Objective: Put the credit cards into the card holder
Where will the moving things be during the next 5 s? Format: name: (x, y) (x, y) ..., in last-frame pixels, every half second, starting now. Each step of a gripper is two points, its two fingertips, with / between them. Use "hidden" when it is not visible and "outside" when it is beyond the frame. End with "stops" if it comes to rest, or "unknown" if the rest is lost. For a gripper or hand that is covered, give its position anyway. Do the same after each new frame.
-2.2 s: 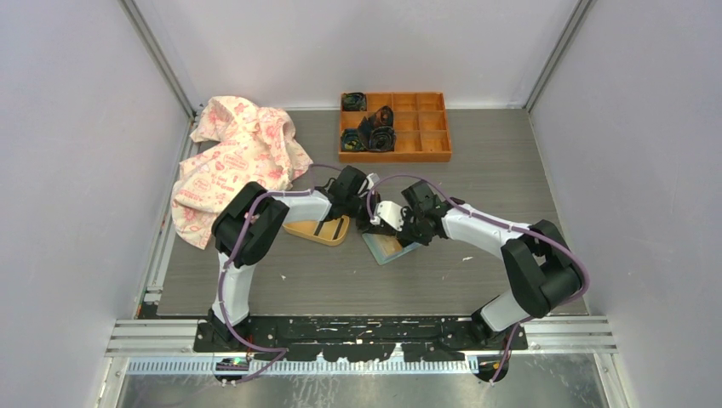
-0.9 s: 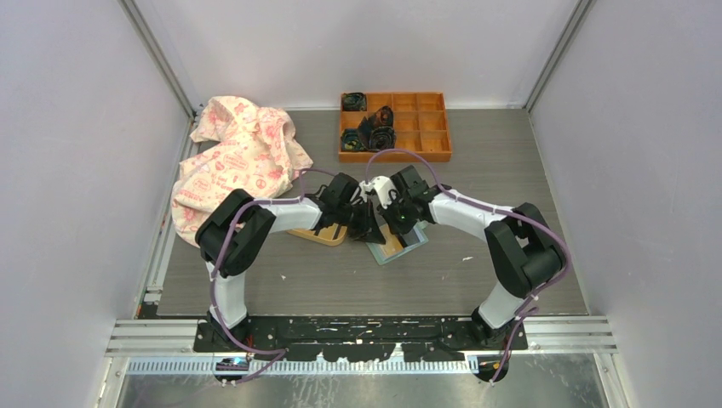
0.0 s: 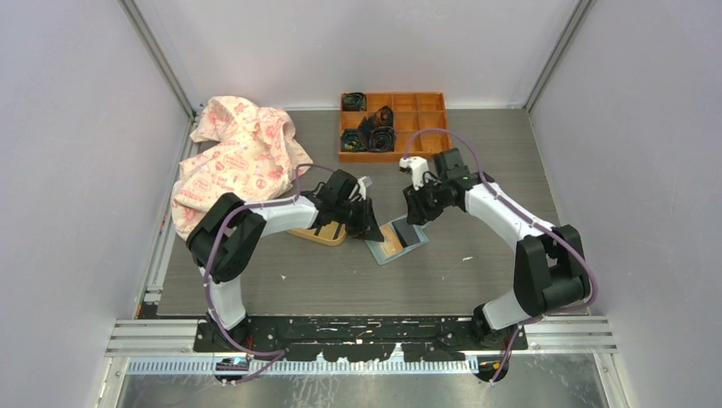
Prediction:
robot's right gripper: (408, 222)/(414, 217) (410, 237)/(418, 235) (412, 237)/(421, 233) (409, 237)/(414, 235) (405, 233)/(408, 233) (398, 234)/(402, 236) (394, 235)/(397, 236) (392, 237)/(395, 240) (394, 239)/(398, 240) (399, 232)/(403, 228) (389, 245)/(391, 243)

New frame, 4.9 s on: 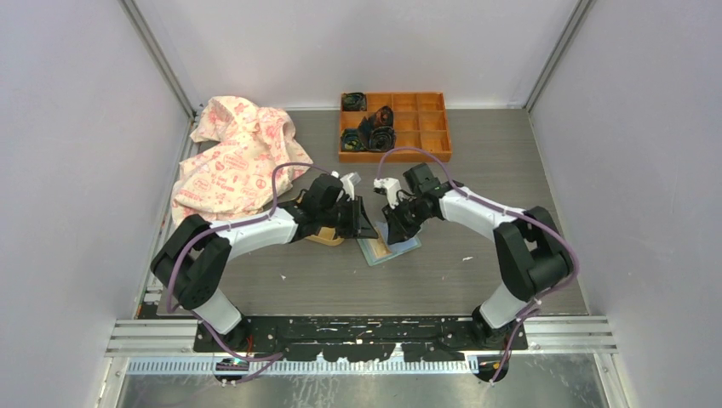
robot's left gripper: (373, 235)/(377, 235) (374, 238)/(377, 238) (374, 242)/(377, 241) (369, 245)/(372, 244) (367, 241)/(370, 241) (372, 240)/(374, 240) (381, 230)/(383, 229) (387, 233)/(389, 232) (365, 227)/(367, 227) (308, 217)/(327, 216) (312, 224)/(329, 223)
robot's right gripper: (389, 242)/(391, 240) (389, 241)/(391, 239) (389, 237)/(393, 232) (388, 245)/(394, 235) (387, 254)/(395, 240) (393, 244)/(397, 240) (398, 239)/(404, 235) (404, 219)/(409, 215) (393, 243)/(395, 242) (390, 208)/(408, 183) (381, 228)/(394, 211)

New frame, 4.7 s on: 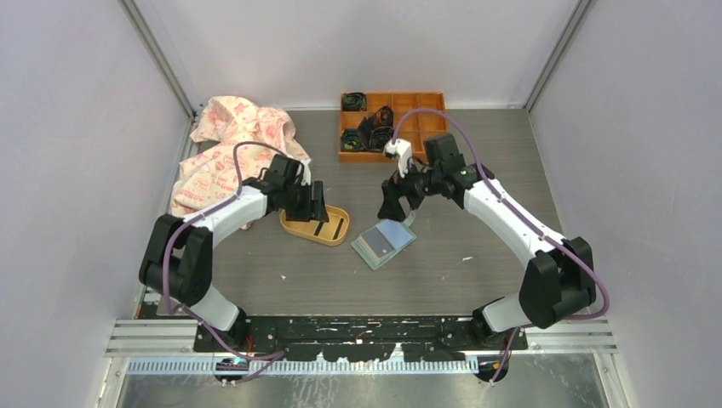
orange oval tray: (315, 223) (315, 223) (319, 223) (320, 223) (323, 225) (331, 226) stops
silver credit card: (315, 225) (315, 225) (324, 228) (324, 228) (328, 228) (337, 229) stops
robot's left gripper: (310, 220)/(328, 219) (317, 225)/(332, 225) (338, 228)/(344, 226) (327, 223)/(339, 221) (332, 227)/(344, 226) (342, 229)/(349, 226) (346, 226)/(352, 222) (351, 221)/(354, 217) (352, 229)/(355, 226) (351, 231)/(355, 229) (354, 234)/(355, 234)
robot's right gripper: (379, 214)/(394, 195) (380, 228)/(392, 212) (380, 228)/(393, 212) (381, 228)/(394, 212) (382, 227)/(394, 212) (366, 232)/(378, 224) (364, 223)/(370, 222) stops

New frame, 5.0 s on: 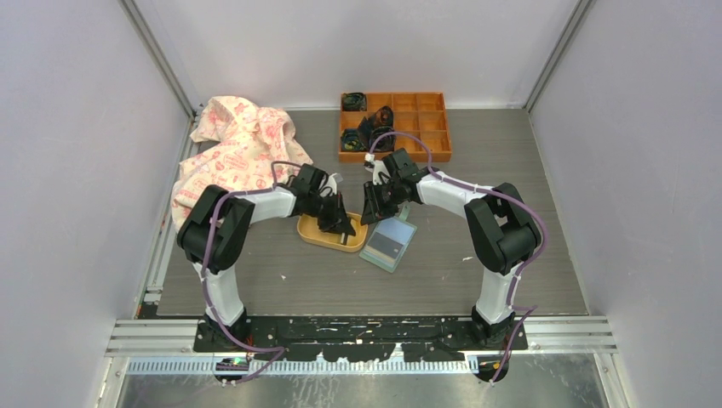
orange oval tray: (333, 230) (332, 230) (332, 230) (332, 230) (332, 230) (333, 229) (333, 229) (333, 229) (333, 229) (334, 222) (337, 208)
silver credit card: (340, 232) (335, 231) (337, 231) (335, 228) (324, 221) (346, 229) (356, 225) (369, 212) (394, 207) (412, 211) (418, 212)
robot's left gripper: (353, 234)/(354, 233) (343, 228)/(345, 227) (343, 227)/(346, 225) (336, 225)/(337, 225) (326, 219)/(326, 219) (351, 226)/(351, 227) (361, 224)/(361, 225) (357, 217)/(361, 223) (345, 253)/(347, 253) (344, 256)/(346, 256) (349, 227)/(353, 226)
robot's right gripper: (361, 223)/(366, 223) (360, 224)/(365, 223) (360, 223)/(365, 222) (360, 223)/(365, 223) (361, 224)/(374, 217) (374, 243)/(374, 220) (362, 218)/(363, 209) (363, 213)/(363, 213) (403, 197)/(403, 197) (409, 204)/(409, 204) (418, 203)/(418, 203)

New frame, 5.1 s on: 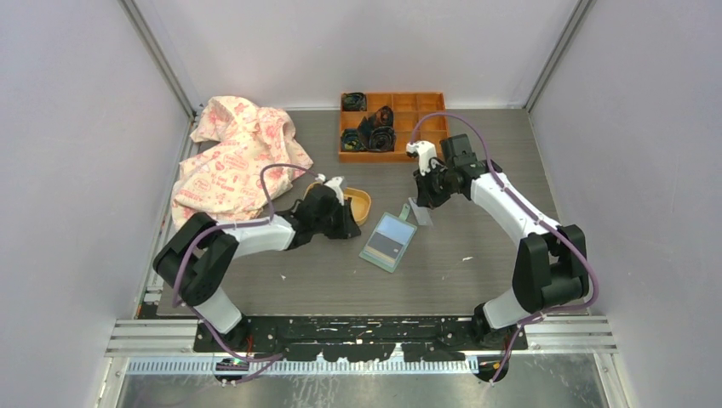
green and blue card holder: (388, 242) (388, 242) (392, 249) (397, 261) (397, 263) (397, 263) (395, 256) (388, 244) stops
silver credit card: (420, 212) (430, 205) (433, 203) (429, 215) (424, 234) (422, 236) (421, 235) (405, 237) (398, 234) stops
robot's left gripper: (356, 232)/(361, 232) (382, 221)/(394, 224) (383, 227)/(393, 230) (391, 244)/(400, 248) (370, 236)/(382, 242) (397, 289)/(399, 292) (396, 281)/(398, 283) (365, 263)/(369, 267) (335, 248)/(355, 257) (344, 245)/(363, 249) (346, 242)/(365, 245)
robot's right gripper: (420, 203)/(420, 203) (433, 194)/(433, 194) (433, 193)/(433, 193) (437, 198)/(437, 198) (426, 225)/(426, 225) (425, 225)/(426, 225) (424, 224)/(425, 224) (413, 229)/(413, 229) (405, 224)/(405, 224) stops

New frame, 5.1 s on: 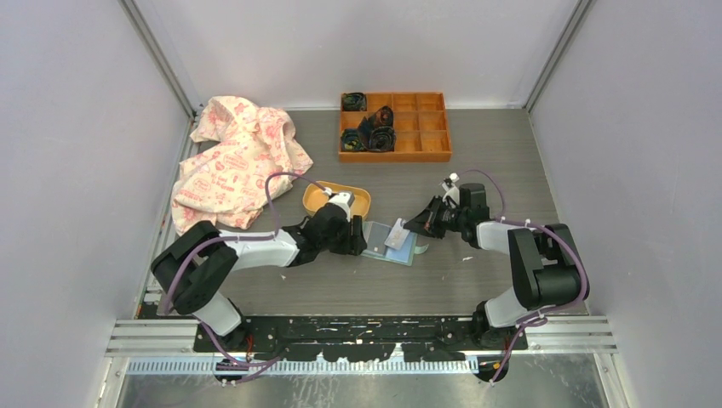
robot's left gripper: (349, 242)/(365, 244) (354, 244)/(366, 245) (361, 244)/(372, 244) (363, 245)/(373, 244) (365, 246)/(374, 244) stops

